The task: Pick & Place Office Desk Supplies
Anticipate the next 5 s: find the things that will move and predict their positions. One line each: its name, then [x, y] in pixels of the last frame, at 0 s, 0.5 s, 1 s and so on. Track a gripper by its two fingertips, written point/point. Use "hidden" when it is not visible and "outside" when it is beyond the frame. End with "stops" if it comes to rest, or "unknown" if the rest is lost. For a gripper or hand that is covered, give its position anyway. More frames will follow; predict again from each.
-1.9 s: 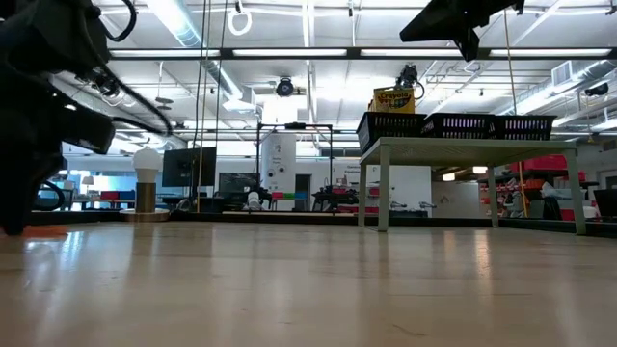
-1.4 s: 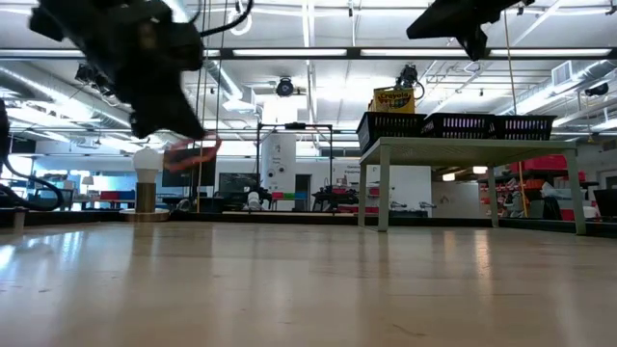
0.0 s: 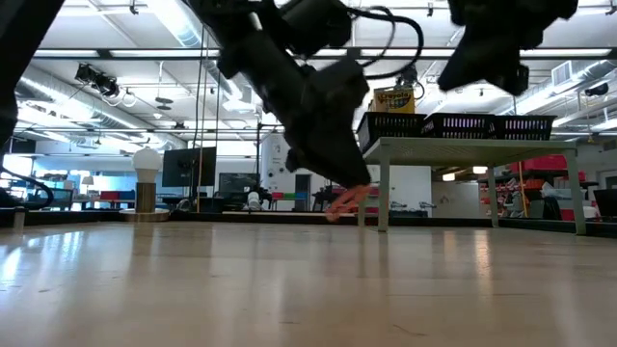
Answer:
orange rubber band: [348, 202] [349, 228] [349, 238] [349, 238] [350, 234] [379, 186] [447, 83] hidden hidden hidden hidden
robot's left gripper: [364, 191]/[371, 185] [349, 200]/[354, 195] [296, 198]/[298, 194] [252, 145]/[252, 145] [241, 159]/[241, 158] [238, 169]/[238, 169] [244, 162]/[244, 162] [246, 160]/[246, 160] [246, 161]/[246, 160] [246, 160]/[246, 160] [263, 60]/[263, 59]
robot's right gripper: [440, 83]/[441, 88] [424, 128]/[435, 144] [398, 144]/[414, 163] [369, 210]/[389, 217] [367, 236]/[374, 238] [370, 167]/[370, 168] [444, 80]/[444, 80] [449, 112]/[450, 113] [448, 114]/[458, 116] [433, 75]/[433, 76] [450, 87]/[451, 91]

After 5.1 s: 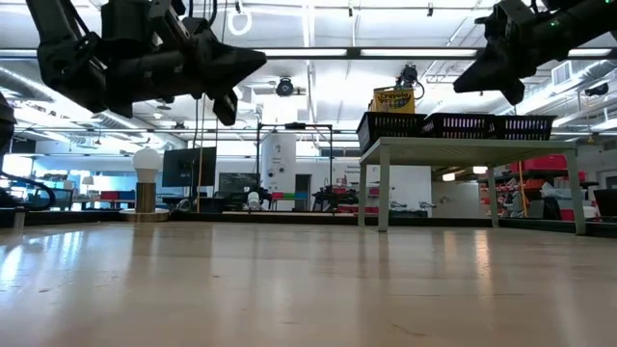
robot's left gripper: [265, 60]/[265, 58] [258, 79]/[258, 77] [217, 103]/[217, 102] [205, 97]/[205, 96] [191, 105]/[191, 104] [177, 88]/[176, 87] [177, 100]/[177, 99] [173, 108]/[173, 107] [176, 115]/[176, 114] stops
robot's right gripper: [453, 88]/[454, 92] [457, 64]/[456, 66] [461, 74]/[461, 76] [480, 83]/[480, 85] [473, 92]/[472, 94] [474, 87]/[473, 89] [469, 103]/[469, 105] [469, 109]/[470, 111] stops

